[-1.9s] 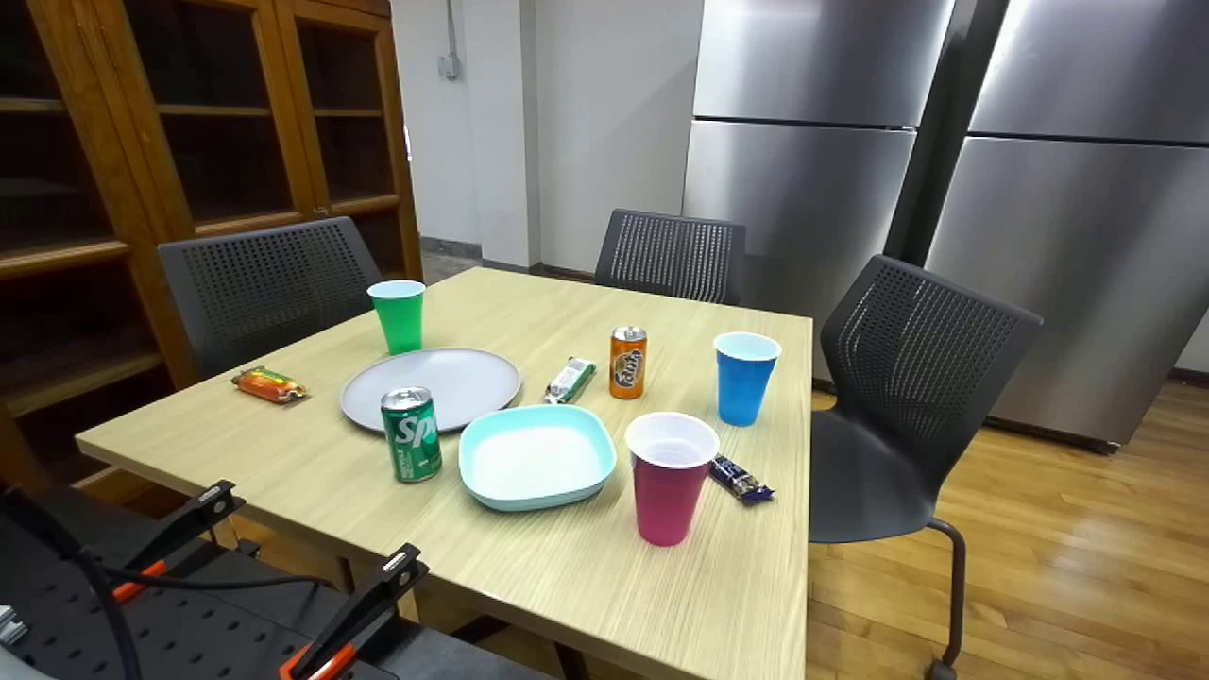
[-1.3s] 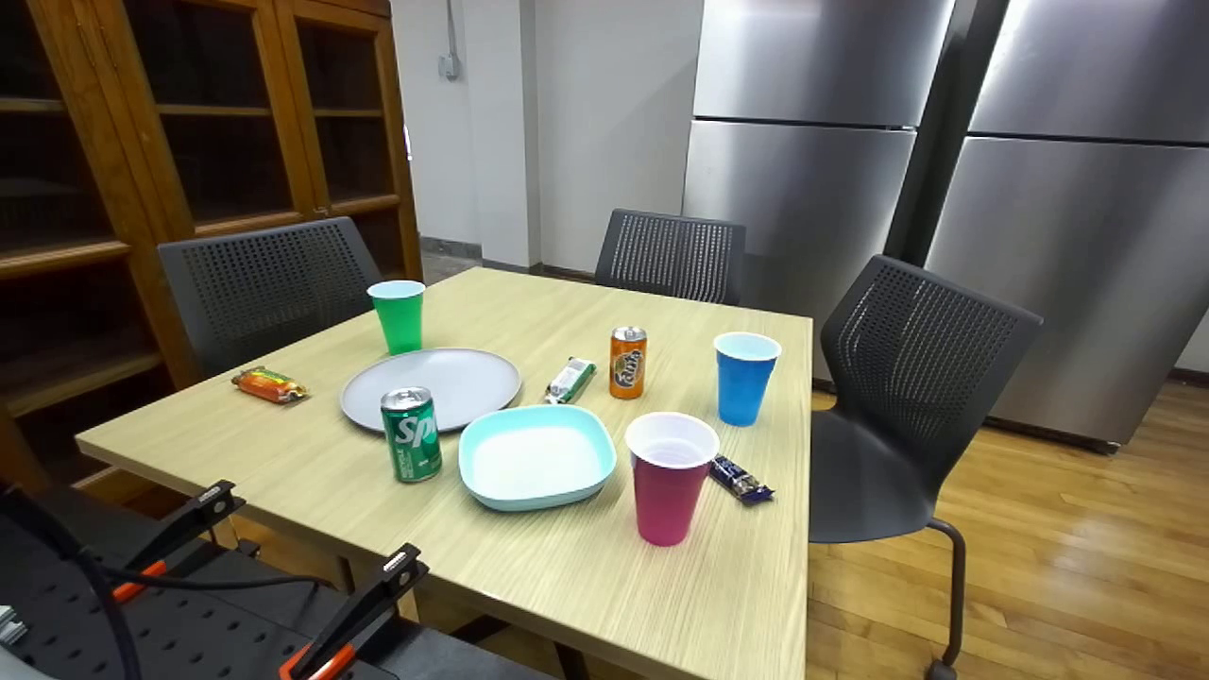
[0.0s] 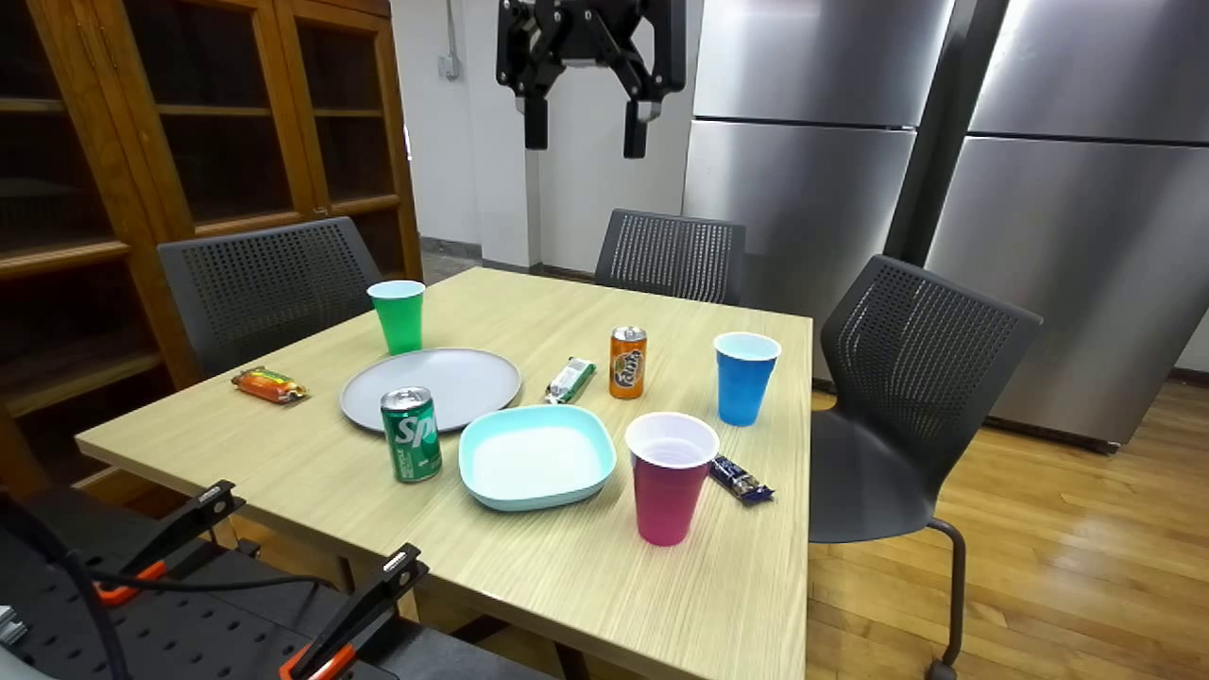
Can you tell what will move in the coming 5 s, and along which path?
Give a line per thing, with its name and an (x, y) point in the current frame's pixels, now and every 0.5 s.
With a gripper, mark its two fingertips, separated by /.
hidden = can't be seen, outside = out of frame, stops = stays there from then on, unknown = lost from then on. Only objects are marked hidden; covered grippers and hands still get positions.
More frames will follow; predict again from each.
gripper: (637, 157)/(543, 150) (670, 241)/(585, 233) (685, 309)/(608, 298) (678, 362)/(605, 346) (676, 396)/(606, 378) (677, 395)/(607, 377) (676, 398)/(606, 379) (670, 412)/(601, 393) (674, 426)/(605, 407) (666, 434)/(596, 415) (645, 440)/(607, 429)

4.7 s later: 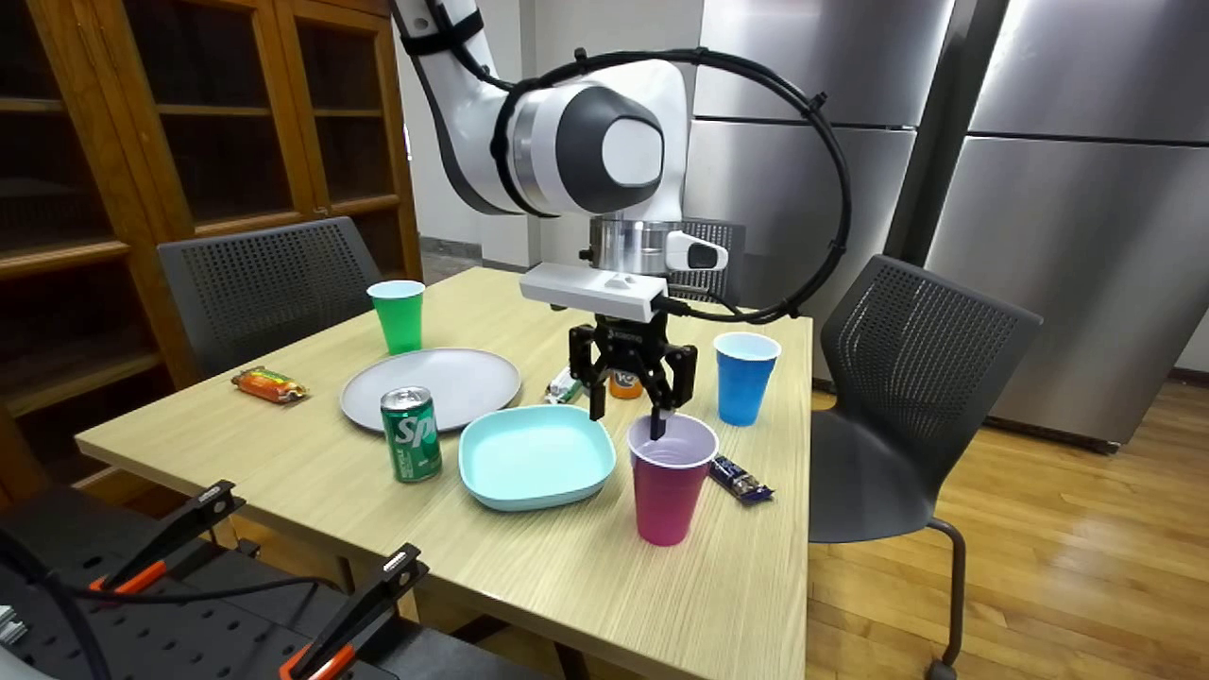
magenta plastic cup: (669, 478) (667, 469) (670, 463) (677, 455) (662, 415) (637, 377) (574, 343) (510, 320) (485, 311) (471, 307) (478, 327)
gripper: (658, 437)/(598, 421) (636, 440)/(617, 435) (639, 433)/(635, 432) (653, 426)/(650, 426) (647, 390)/(643, 390) (611, 350)/(608, 349) (551, 318)/(547, 318) (480, 301)/(476, 301) (446, 294)/(443, 294) (448, 293)/(445, 293) (456, 311)/(453, 311)

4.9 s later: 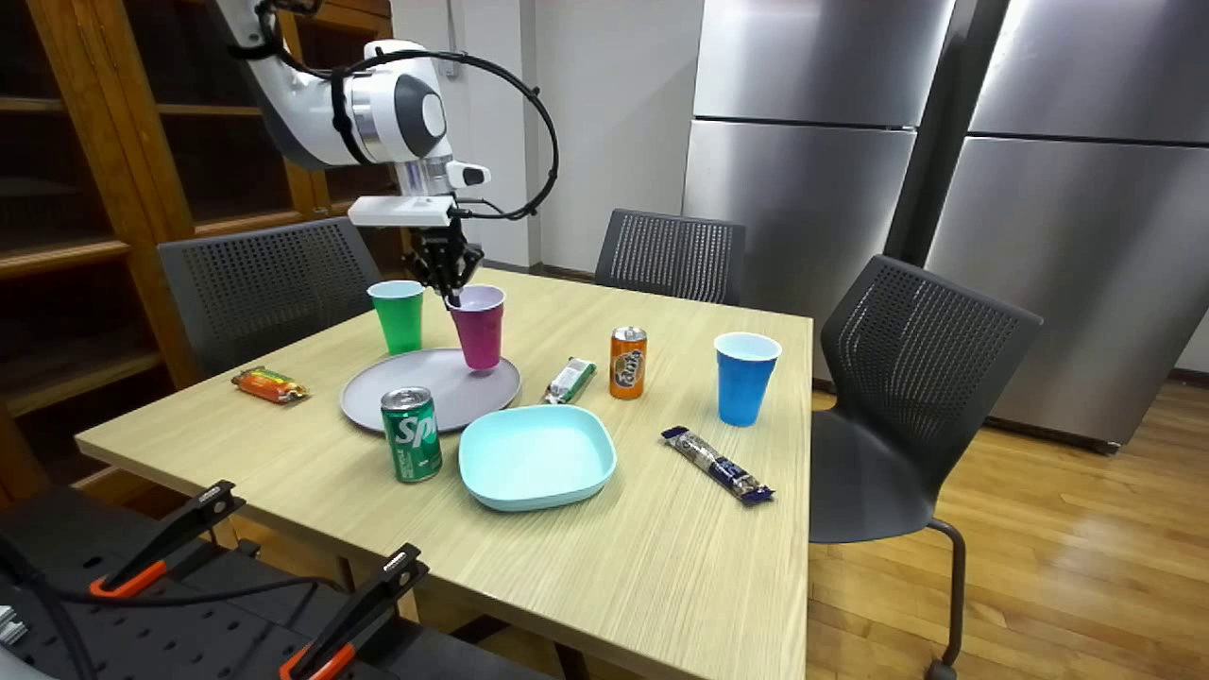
gripper: (456, 310)/(453, 310) (455, 312)/(452, 312) (453, 315)/(451, 315) (453, 317)/(451, 317) (461, 320)/(444, 319) (481, 301)/(435, 300) (485, 272)/(433, 273) (485, 277)/(433, 278) (485, 277)/(433, 278) (484, 278)/(433, 278) (447, 276)/(400, 271)

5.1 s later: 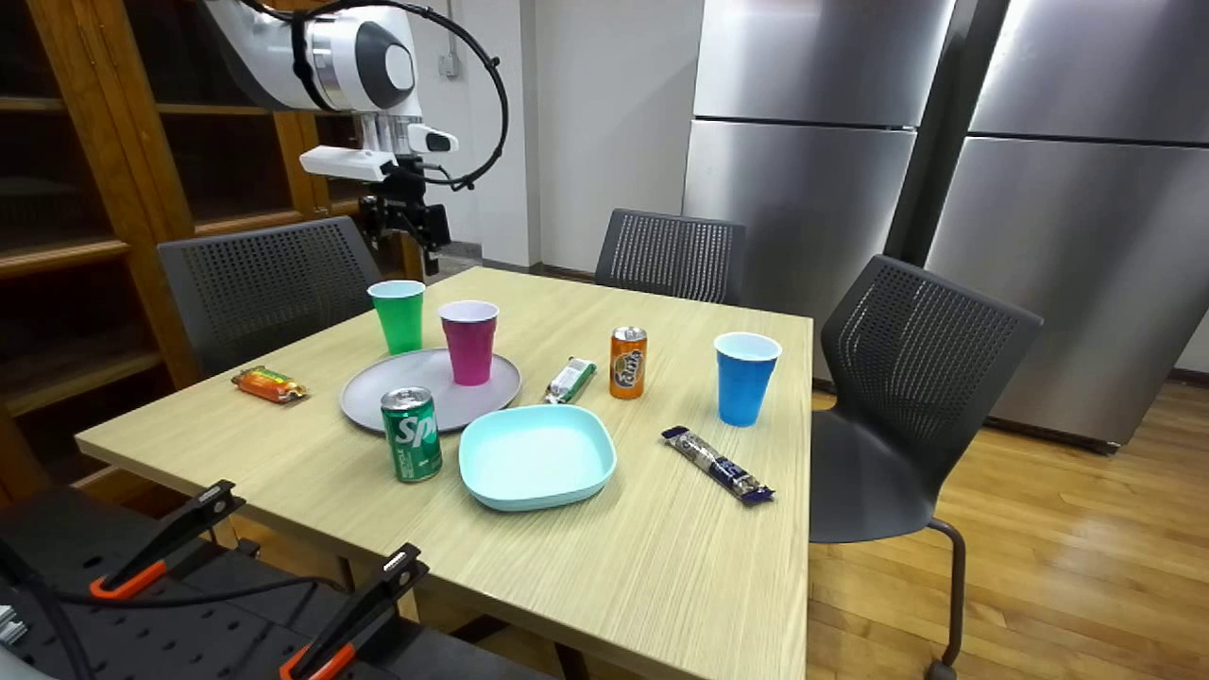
gripper: (434, 275)/(390, 267) (412, 276)/(383, 261) (417, 290)/(394, 272) (419, 306)/(398, 287) (415, 316)/(396, 300) (409, 314)/(403, 308) (404, 309)/(403, 308) (398, 300)/(397, 299) (403, 289)/(402, 288) (414, 300)/(413, 298) (411, 320)/(410, 319)

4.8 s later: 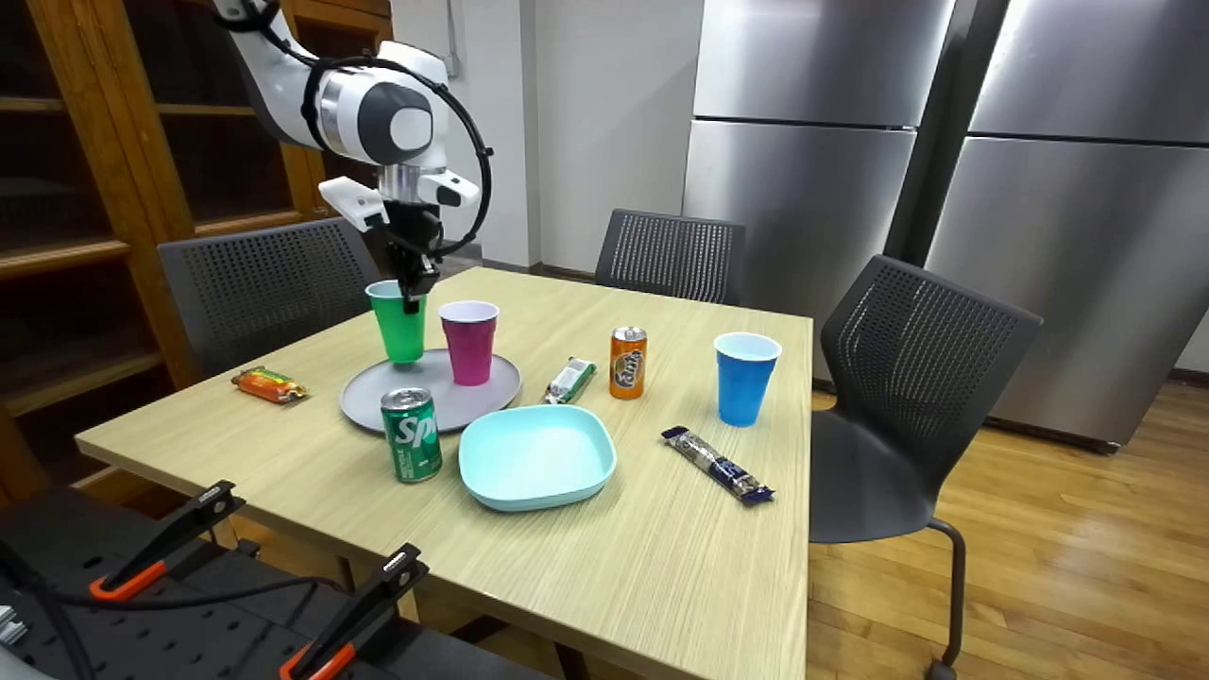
gripper: (412, 313)/(411, 312) (409, 328)/(407, 327) (412, 335)/(401, 327) (419, 309)/(391, 289) (413, 277)/(373, 263) (381, 272)/(330, 268) (354, 293)/(292, 297) (353, 314)/(288, 327) (355, 314)/(291, 329) (355, 313)/(291, 329) (345, 309)/(282, 329)

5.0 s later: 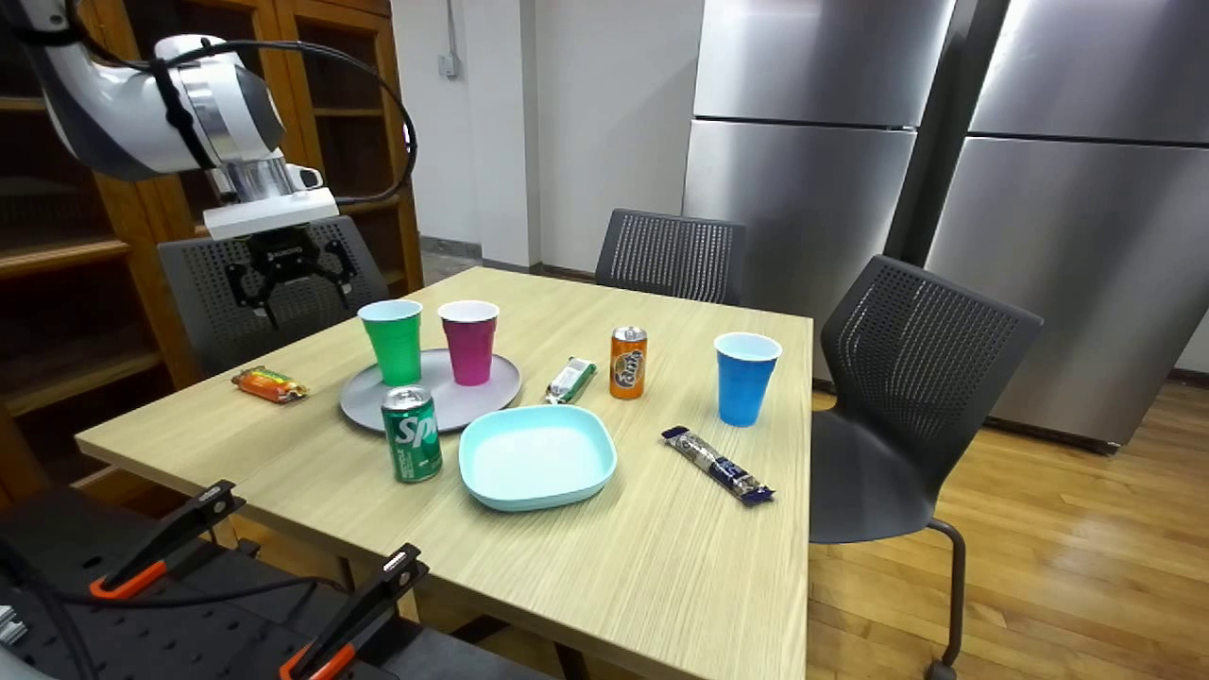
orange snack bar: (270, 385) (270, 385) (270, 385) (270, 385) (271, 385) (275, 383) (280, 377) (280, 352) (291, 312) (307, 276) (323, 251)
gripper: (345, 309)/(282, 329) (319, 323)/(256, 344) (325, 356)/(267, 378) (321, 365)/(267, 388) (316, 368)/(264, 390) (306, 382)/(276, 396) (304, 383)/(280, 393) (304, 356)/(281, 366) (311, 315)/(287, 326) (326, 284)/(301, 294) (350, 260)/(324, 269)

